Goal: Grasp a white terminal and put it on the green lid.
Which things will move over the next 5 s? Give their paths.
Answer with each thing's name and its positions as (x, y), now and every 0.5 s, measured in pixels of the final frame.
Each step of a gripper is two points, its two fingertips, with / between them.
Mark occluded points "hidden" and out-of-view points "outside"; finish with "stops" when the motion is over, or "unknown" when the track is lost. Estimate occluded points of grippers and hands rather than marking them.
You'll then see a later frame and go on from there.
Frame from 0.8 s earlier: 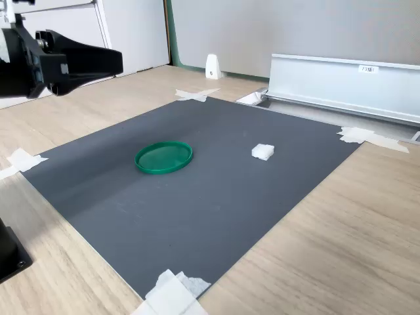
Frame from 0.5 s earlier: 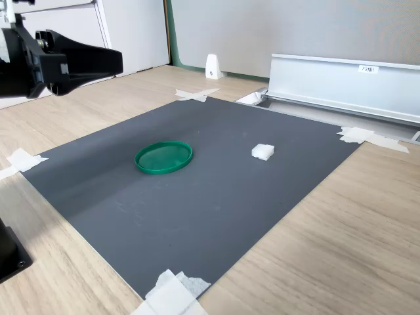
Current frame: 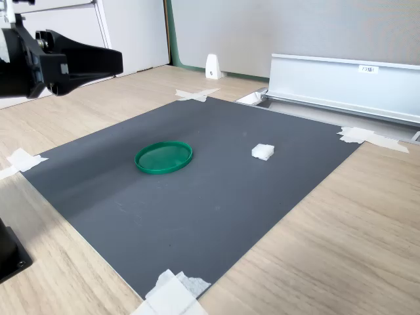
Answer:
gripper: (116, 60)/(116, 60) (116, 60)/(116, 60) (116, 60)/(116, 60) (121, 32)/(121, 32) (132, 86)/(132, 86) (164, 115)/(164, 115) (205, 100)/(224, 104) (229, 112)/(274, 120) (240, 137)/(284, 146) (245, 142)/(288, 152) (245, 145)/(283, 155)

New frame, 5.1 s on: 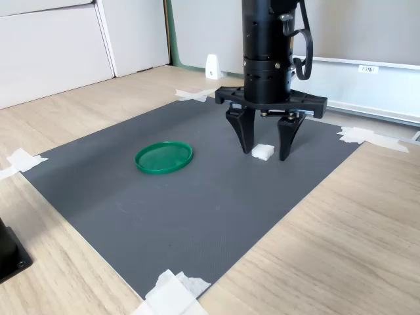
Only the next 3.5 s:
white terminal block: (263, 152) (251, 134) (190, 118) (176, 135) (162, 152) (159, 155) stops
gripper: (246, 145)/(283, 154) (244, 130)/(261, 135) (181, 115)/(198, 119) (153, 136)/(170, 139) (149, 136)/(179, 140) (159, 120)/(197, 124) (143, 41)/(143, 41) (99, 12)/(100, 12)

